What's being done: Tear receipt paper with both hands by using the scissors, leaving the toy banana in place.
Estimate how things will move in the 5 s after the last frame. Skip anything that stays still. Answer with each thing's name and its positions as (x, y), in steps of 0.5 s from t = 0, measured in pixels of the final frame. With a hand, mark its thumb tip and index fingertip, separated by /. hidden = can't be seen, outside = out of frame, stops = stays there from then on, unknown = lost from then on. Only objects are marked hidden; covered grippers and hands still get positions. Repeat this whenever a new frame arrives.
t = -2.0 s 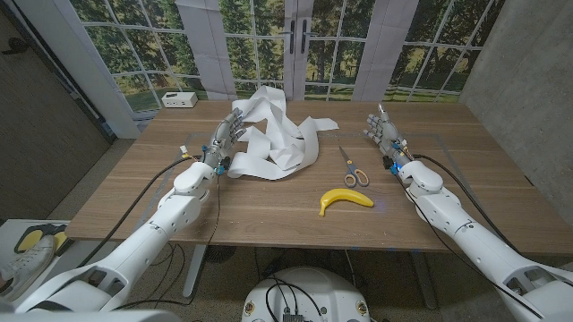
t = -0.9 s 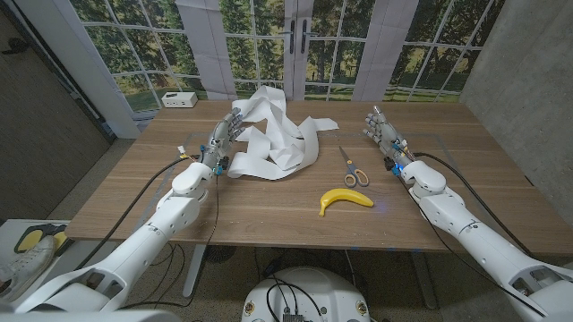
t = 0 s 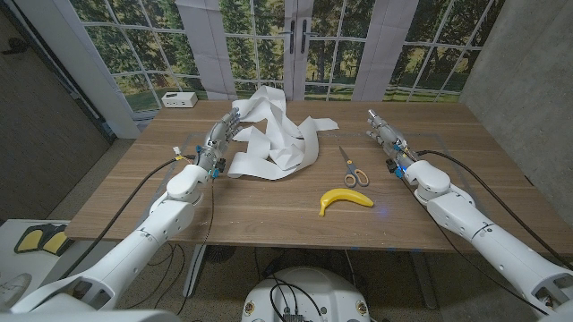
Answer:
right robot hand: (370, 110)/(368, 118) (365, 112)/(371, 116) (364, 115)/(372, 115) (362, 118)/(372, 116) (361, 121)/(372, 116) (360, 123)/(373, 116) (360, 123)/(373, 116) (358, 124)/(372, 117) (354, 126)/(370, 119) (353, 129)/(369, 121) (353, 131)/(369, 124)

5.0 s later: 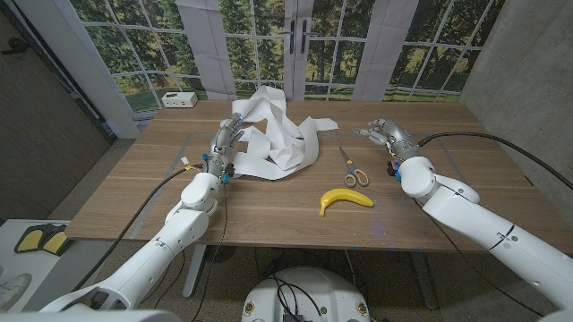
left robot hand: (236, 115)/(240, 115) (235, 117)/(240, 116) (234, 119)/(239, 118) (232, 121)/(238, 121) (230, 122)/(237, 121) (230, 122)/(237, 122) (229, 125)/(237, 122) stops
right robot hand: (353, 131)/(369, 123) (352, 131)/(368, 125) (351, 132)/(366, 127) (350, 134)/(364, 129) (348, 137)/(362, 132) (347, 139)/(361, 135) (347, 142)/(361, 138) (346, 144)/(360, 139) (344, 147)/(360, 141) stops

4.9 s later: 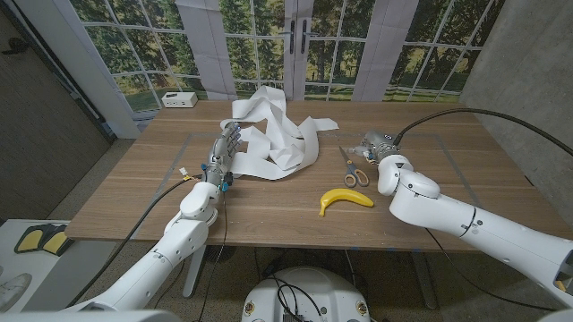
right robot hand: (346, 150)/(361, 145) (346, 152)/(361, 147) (346, 154)/(360, 149) (345, 156)/(359, 150) (345, 158)/(359, 152) (345, 160)/(358, 155) (344, 161)/(358, 157) stops

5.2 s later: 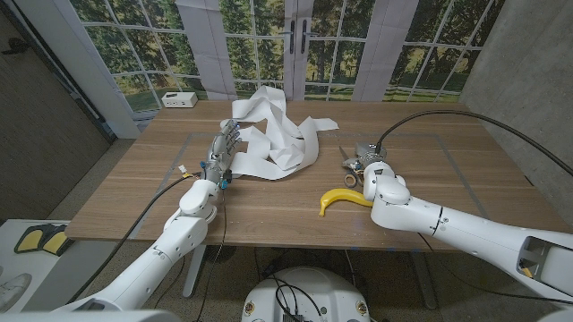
grey and orange scissors: (353, 170) (353, 170) (353, 170) (353, 171) (353, 171) (356, 166) (360, 162) (364, 157) (364, 157) (363, 154) (360, 151)
right robot hand: (342, 164)/(356, 161) (344, 165)/(355, 162) (344, 166)/(354, 163) (345, 167)/(353, 163) (345, 167)/(353, 163) (349, 162)/(356, 157) (353, 157)/(360, 152) (356, 152)/(363, 146) (357, 149)/(363, 143) (357, 146)/(363, 140) (355, 142)/(360, 135)

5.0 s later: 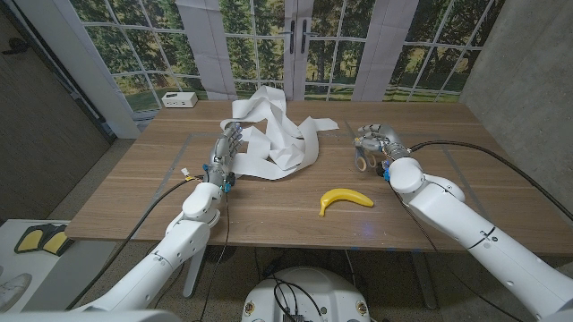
grey and orange scissors: (360, 150) (357, 147) (354, 141) (352, 137) (350, 134) (345, 129) (340, 124) (337, 121) (334, 120) (331, 119) (330, 118)
left robot hand: (230, 127)/(239, 124) (230, 127)/(239, 124) (229, 127)/(238, 123) (232, 129)/(241, 124) (235, 131)/(244, 125) (239, 129)/(247, 125) (243, 128)/(250, 125) (243, 126)/(251, 125) (239, 124)/(248, 123) (238, 122)/(248, 122) (245, 120)/(256, 121)
right robot hand: (355, 141)/(360, 135) (352, 140)/(358, 131) (348, 134)/(354, 125) (347, 129)/(353, 119) (346, 126)/(350, 116) (342, 122)/(347, 113) (338, 117)/(343, 109) (335, 114)/(340, 106) (332, 113)/(337, 105) (329, 112)/(334, 104) (327, 112)/(332, 104)

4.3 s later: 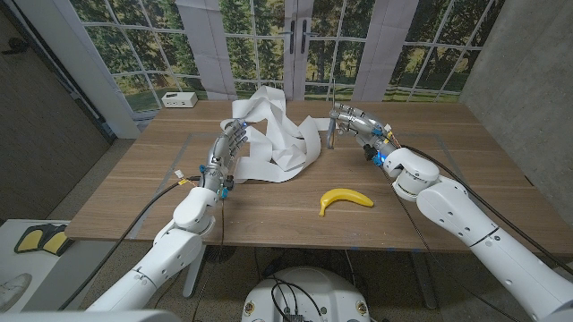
grey and orange scissors: (332, 120) (330, 119) (328, 118) (327, 116) (325, 114) (324, 113) (323, 113) (323, 113) (322, 112) stops
left robot hand: (235, 123)/(244, 122) (242, 121)/(253, 121) (249, 120)/(262, 121) (254, 117)/(267, 119) (259, 115)/(272, 118) (266, 115)/(278, 119) (274, 118)/(284, 119) (278, 119)/(286, 120) (281, 118)/(289, 121) (285, 118)/(292, 122) (289, 118)/(296, 124)
right robot hand: (329, 113)/(335, 105) (328, 112)/(333, 104) (326, 111)/(331, 103) (325, 109)/(329, 102) (323, 106)/(327, 100) (322, 104)/(326, 99) (321, 104)/(326, 99) (321, 104)/(326, 100) (320, 103)/(324, 99) stops

